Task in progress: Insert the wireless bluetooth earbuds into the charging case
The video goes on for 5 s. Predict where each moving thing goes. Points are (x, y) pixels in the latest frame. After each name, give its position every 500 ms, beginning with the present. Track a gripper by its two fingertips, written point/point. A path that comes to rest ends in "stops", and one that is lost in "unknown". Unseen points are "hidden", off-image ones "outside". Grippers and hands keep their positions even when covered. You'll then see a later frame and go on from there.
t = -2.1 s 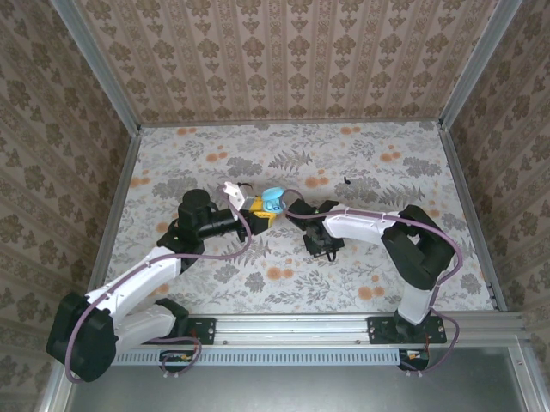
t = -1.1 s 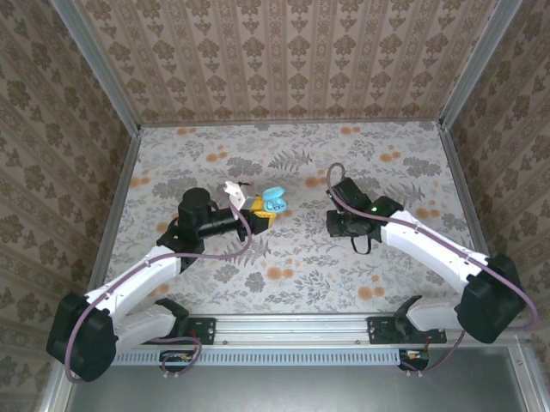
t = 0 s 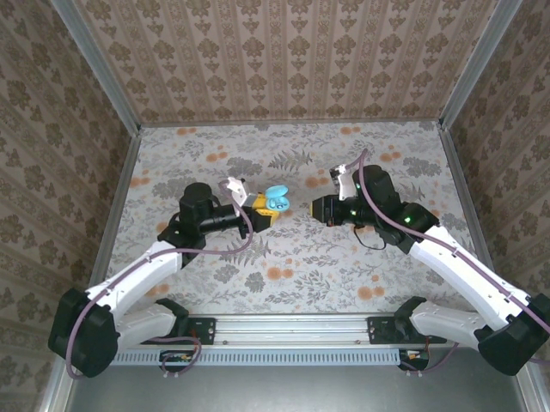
light blue charging case: (277, 198) (282, 200) (283, 199) (284, 198) (284, 198) (284, 198) (285, 198) (286, 197) stops
robot's left gripper: (273, 203)/(278, 212) (278, 204)/(281, 214) (280, 203)/(283, 213) (282, 203)/(284, 213) (282, 203)/(284, 213) (282, 203)/(285, 213) (282, 203)/(285, 213) (282, 202)/(285, 212) (282, 201)/(285, 211) (286, 199)/(288, 209) (287, 197)/(289, 207)
robot's right gripper: (311, 207)/(315, 206) (296, 201)/(299, 200) (293, 199)/(296, 198) (292, 199)/(295, 198) (290, 198)/(294, 197) (289, 199)/(293, 198) (289, 201)/(294, 200) (292, 201)/(300, 199) (305, 190)/(315, 188) (299, 170)/(308, 171) (291, 174)/(298, 176)

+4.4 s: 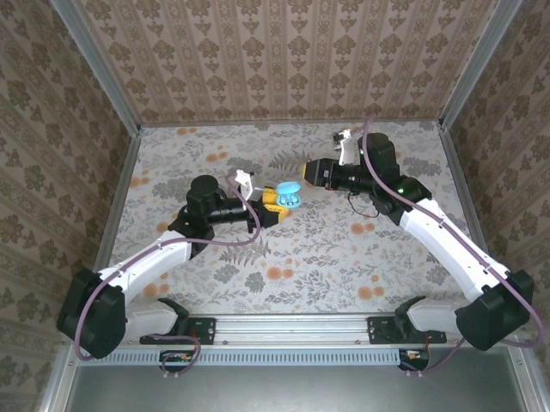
light blue charging case: (288, 196) (289, 196) (290, 197) (290, 188) (290, 183) (287, 182) (289, 177) (293, 176) (298, 176) (302, 175) (302, 173)
robot's left gripper: (285, 199)/(288, 209) (286, 197)/(289, 207) (287, 197)/(290, 207) (288, 188)/(291, 197) (289, 183)/(292, 192) (285, 181)/(289, 192) (269, 177)/(284, 204) (239, 183)/(262, 204) (214, 189)/(241, 200) (209, 190)/(236, 196) (216, 195)/(241, 193)
robot's right gripper: (302, 170)/(311, 171) (291, 173)/(298, 175) (294, 178)/(303, 181) (295, 179)/(302, 186) (289, 175)/(293, 182) (284, 177)/(286, 182) (288, 170)/(290, 174) (289, 163)/(293, 167) (295, 163)/(300, 167) (303, 169)/(313, 174) (307, 191)/(320, 195)

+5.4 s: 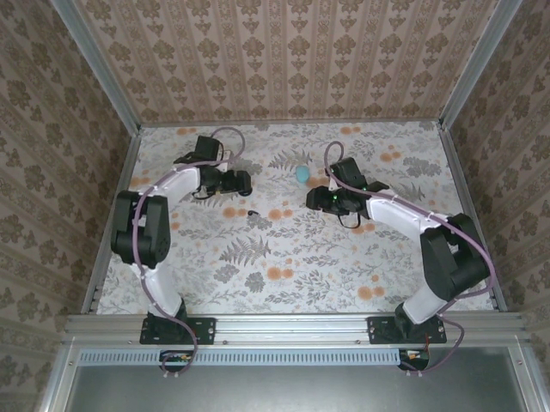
black round charging case: (245, 189) (245, 189) (245, 189) (245, 189) hidden hidden hidden (305, 247) stops
robot's left gripper: (226, 189)/(247, 186) (233, 195)/(253, 192) (235, 193)/(253, 192) (235, 193)/(252, 193) (241, 191)/(253, 192) (272, 199)/(282, 203) (300, 234)/(304, 247) (291, 228)/(295, 247) (244, 213)/(262, 224) (234, 220)/(253, 228) (232, 219)/(251, 226)
robot's right gripper: (310, 202)/(323, 205) (314, 211)/(327, 214) (318, 215)/(331, 217) (320, 215)/(334, 218) (322, 214)/(335, 217) (339, 205)/(352, 211) (350, 219)/(362, 227) (344, 234)/(359, 240) (299, 236)/(316, 230) (296, 254)/(304, 234) (300, 258)/(306, 238)

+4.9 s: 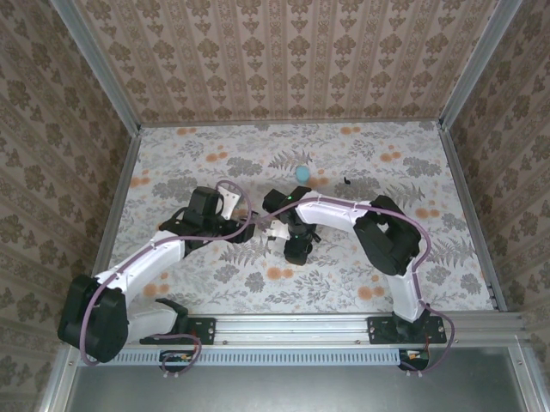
black round charging case: (305, 247) (307, 245) (306, 225) (299, 191) (296, 181) hidden hidden (283, 168) (274, 168) stops
robot's left gripper: (232, 219)/(251, 226) (231, 217)/(250, 225) (230, 203)/(249, 212) (274, 193)/(289, 211) (288, 177)/(302, 194) (291, 175)/(303, 186) (296, 176)/(299, 180) (276, 166)/(278, 169) (271, 171)/(272, 174) stops
robot's right gripper: (300, 259)/(306, 237) (302, 253)/(306, 242) (298, 226)/(309, 220) (292, 187)/(303, 188) (293, 174)/(303, 177) (293, 176)/(303, 179) (291, 172)/(303, 176) (302, 161)/(314, 160) (287, 161)/(292, 157) (282, 171)/(285, 165) (278, 170)/(279, 166)

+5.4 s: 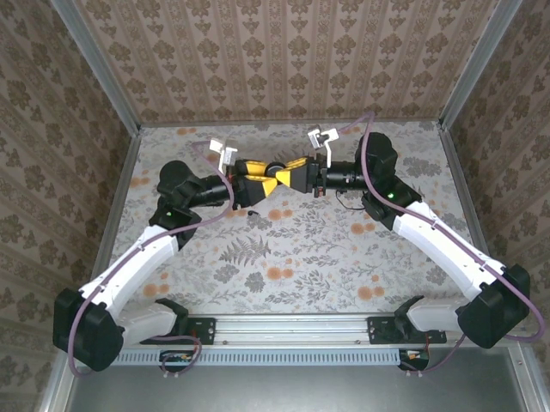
black round charging case: (275, 173) (275, 180) (275, 181) (275, 180) (275, 180) (274, 180) (274, 191) (271, 197) (260, 196) (243, 203) (232, 207)
robot's left gripper: (274, 171)/(276, 182) (271, 178)/(272, 191) (275, 178)/(276, 189) (275, 179)/(276, 188) (276, 182)/(276, 188) (275, 183)/(275, 187) (273, 196)/(274, 200) (271, 202)/(272, 206) (258, 200)/(260, 204) (239, 208)/(242, 212) (229, 213)/(232, 217)
robot's right gripper: (278, 175)/(279, 172) (278, 183)/(279, 180) (278, 184)/(278, 181) (278, 182)/(279, 179) (278, 181)/(279, 178) (277, 183)/(280, 177) (274, 182)/(277, 177) (275, 180)/(280, 176) (278, 171)/(290, 169) (251, 198)/(262, 195) (243, 211)/(252, 203)

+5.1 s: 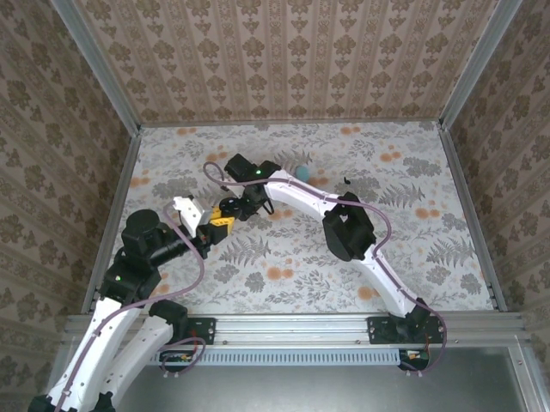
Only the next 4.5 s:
black round charging case: (229, 208) (230, 209) (232, 208) (239, 204) (243, 204) (243, 204) (244, 204) (245, 204) (247, 205) (253, 207)
robot's left gripper: (229, 214)/(232, 218) (229, 215)/(233, 219) (231, 214)/(234, 218) (238, 209)/(241, 213) (241, 210)/(244, 213) (242, 210)/(244, 213) (242, 209)/(245, 212) (243, 209)/(246, 212) (245, 211)/(248, 214) (251, 212)/(253, 216)
robot's right gripper: (242, 213)/(251, 205) (245, 220)/(253, 211) (253, 215)/(256, 211) (304, 228)/(311, 226) (305, 216)/(318, 215) (304, 224)/(316, 223) (304, 230)/(314, 228) (307, 232)/(315, 230) (308, 230)/(312, 229) (304, 208)/(307, 208)

